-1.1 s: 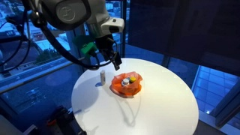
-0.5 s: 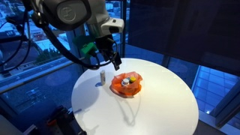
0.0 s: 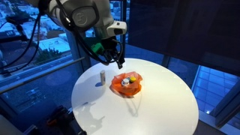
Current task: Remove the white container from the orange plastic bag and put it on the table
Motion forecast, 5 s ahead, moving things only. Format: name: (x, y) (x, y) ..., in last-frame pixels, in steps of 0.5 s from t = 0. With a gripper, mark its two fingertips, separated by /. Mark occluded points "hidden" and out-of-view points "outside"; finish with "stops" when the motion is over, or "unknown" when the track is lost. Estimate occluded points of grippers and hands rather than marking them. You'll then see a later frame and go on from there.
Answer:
gripper: (120, 68)/(111, 61) (125, 70)/(115, 64) (127, 75)/(118, 69) (127, 76)/(119, 69) (127, 79)/(118, 73) (129, 83)/(120, 77) (131, 84)/(122, 78) (131, 83)/(122, 77) (129, 83)/(121, 77) (128, 84)/(120, 79) (129, 83)/(124, 81)

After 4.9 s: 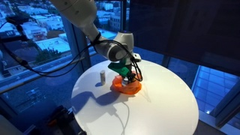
white container: (126, 84) (127, 81) (127, 78) (120, 73) (111, 77) (106, 83) (106, 90) (107, 92) stops
gripper: (129, 83)/(124, 81) (130, 81)/(125, 79) (130, 74)/(126, 72) (123, 69)/(118, 67) (114, 73)/(109, 71) (109, 80)/(104, 77) (109, 86)/(105, 83) (111, 89)/(105, 85) (117, 84)/(107, 78) (117, 77)/(106, 71) (115, 69)/(105, 63)

